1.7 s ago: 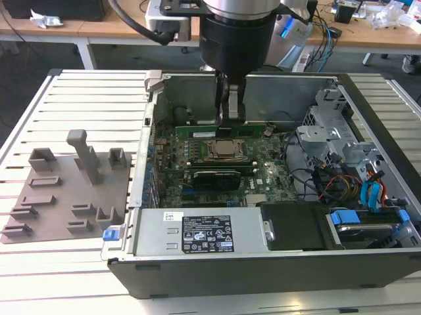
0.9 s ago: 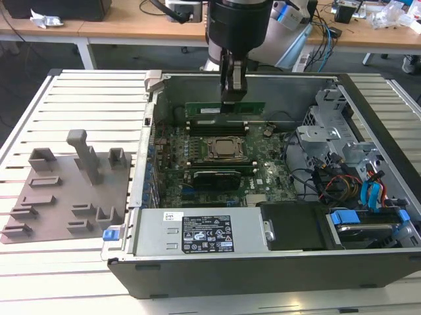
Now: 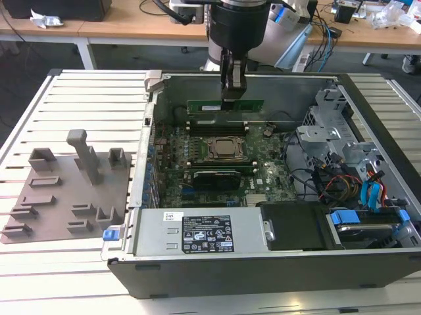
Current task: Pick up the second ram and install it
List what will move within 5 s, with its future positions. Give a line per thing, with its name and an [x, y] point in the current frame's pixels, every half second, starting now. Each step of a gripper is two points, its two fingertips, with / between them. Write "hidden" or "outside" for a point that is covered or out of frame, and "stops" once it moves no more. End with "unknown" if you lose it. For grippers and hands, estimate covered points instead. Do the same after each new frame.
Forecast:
green RAM stick: [225, 106] [225, 110] [226, 114] [226, 118] [226, 122] [226, 126] [225, 131] [225, 135] [225, 139] [224, 142] [224, 145]
gripper: [226, 107]/[226, 108] [226, 107]/[226, 108] [226, 107]/[226, 108] [228, 110]/[229, 112] [228, 122]/[228, 123] [227, 127]/[227, 128] [226, 131]/[227, 132] [226, 135]/[226, 136] [225, 139]/[226, 140] [225, 142]/[225, 144] [224, 146]/[225, 148]

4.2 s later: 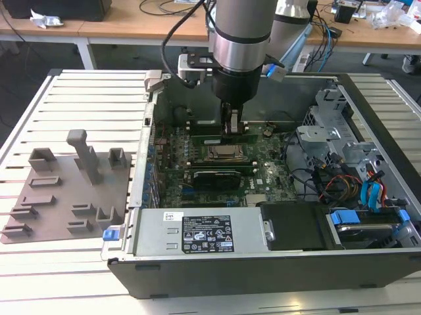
green RAM stick: [224, 140] [224, 143] [224, 146] [224, 149] [224, 152] [224, 156] [224, 159] stops
gripper: [225, 140]/[225, 141] [225, 144]/[225, 145] [224, 148]/[224, 149] [224, 149]/[224, 151] [224, 152]/[224, 153] [224, 155]/[224, 157] [223, 159]/[223, 160] stops

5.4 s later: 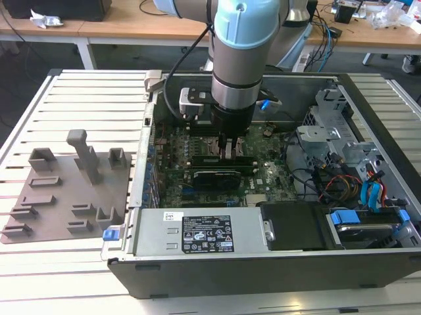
gripper: [223, 160]/[223, 162] [223, 160]/[223, 161] [223, 159]/[223, 160] [223, 160]/[223, 161] [223, 160]/[223, 161] [223, 161]/[223, 162] [223, 161]/[223, 162] [223, 163]/[223, 164] [223, 163]/[223, 165] [223, 158]/[223, 162] [224, 143]/[224, 143]

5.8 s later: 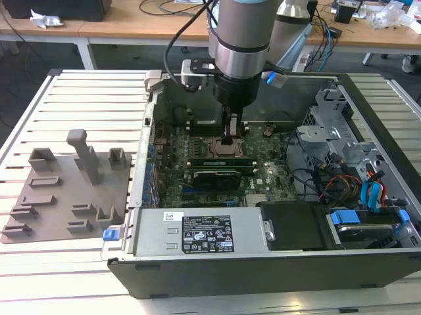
gripper: [225, 143]/[225, 143] [246, 146]/[246, 146] [249, 155]/[249, 155] [248, 157]/[248, 157] [248, 156]/[248, 156] [231, 156]/[231, 156] [213, 158]/[213, 158] [203, 160]/[203, 160] [207, 156]/[207, 156] [225, 155]/[225, 155] [228, 145]/[228, 145]

